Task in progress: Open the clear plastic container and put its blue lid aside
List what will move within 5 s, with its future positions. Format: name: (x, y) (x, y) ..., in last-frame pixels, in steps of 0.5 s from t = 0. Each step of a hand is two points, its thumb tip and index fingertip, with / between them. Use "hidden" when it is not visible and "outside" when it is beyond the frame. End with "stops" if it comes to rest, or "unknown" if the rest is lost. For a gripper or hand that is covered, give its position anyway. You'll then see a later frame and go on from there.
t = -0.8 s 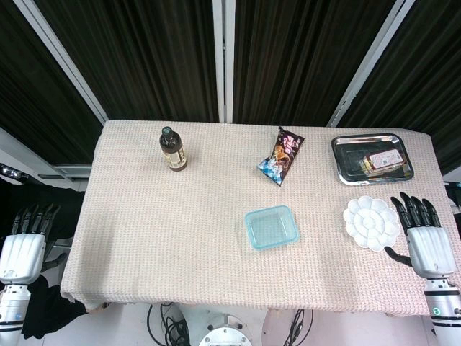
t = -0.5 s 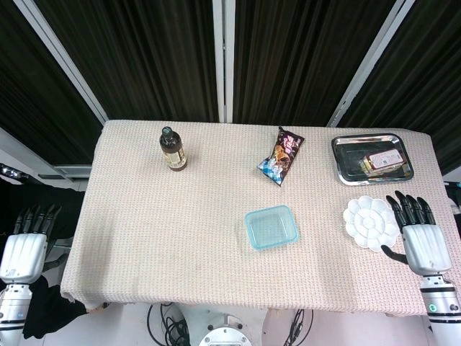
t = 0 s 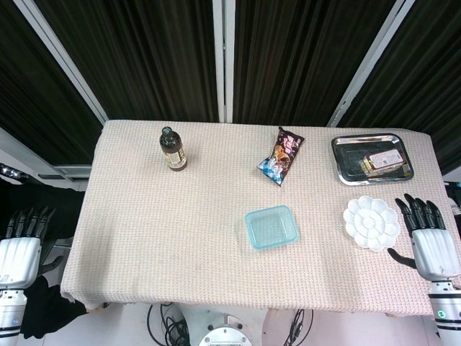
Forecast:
blue plastic lid: (271, 227) (271, 227) (264, 226) (240, 221) (220, 214) (221, 213) (221, 213) (223, 214) (228, 217) (234, 221) (234, 221)
clear plastic container: (269, 229) (269, 229) (263, 228) (240, 223) (220, 216) (221, 216) (221, 216) (223, 216) (228, 220) (234, 223) (234, 223)
left robot hand: (63, 257)/(55, 208) (66, 257)/(59, 208) (70, 256)/(65, 208) (85, 252)/(85, 204) (129, 243)/(142, 198) (186, 234)/(212, 195) (199, 230)/(226, 193) (202, 231)/(227, 193) (209, 234)/(231, 196) (215, 238)/(237, 200) (215, 239)/(237, 200)
right robot hand: (388, 249)/(395, 198) (349, 237)/(346, 191) (307, 232)/(293, 190) (264, 231)/(240, 193) (260, 223)/(237, 185) (300, 218)/(285, 174) (309, 227)/(296, 183) (293, 233)/(277, 191) (267, 240)/(248, 203) (251, 244)/(232, 210) (250, 247)/(231, 212)

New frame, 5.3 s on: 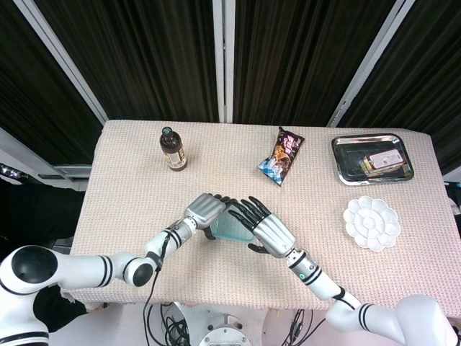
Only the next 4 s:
blue plastic lid: (234, 221) (234, 221) (234, 222) (234, 223) (235, 222) (249, 210) (277, 187) (295, 184) (306, 195)
clear plastic container: (234, 223) (234, 223) (234, 225) (235, 228) (236, 231) (239, 233) stops
left robot hand: (215, 239)/(237, 200) (214, 239)/(234, 200) (215, 240)/(235, 201) (216, 242)/(236, 202) (211, 239)/(230, 196) (192, 228)/(210, 185) (167, 217)/(180, 172) (130, 217)/(135, 169) (99, 217)/(96, 168)
right robot hand: (248, 245)/(228, 210) (247, 244)/(228, 207) (245, 238)/(230, 214) (242, 234)/(234, 226) (241, 233)/(237, 228) (256, 217)/(252, 211) (288, 189)/(285, 183) (305, 182)/(303, 178) (340, 195)/(339, 163)

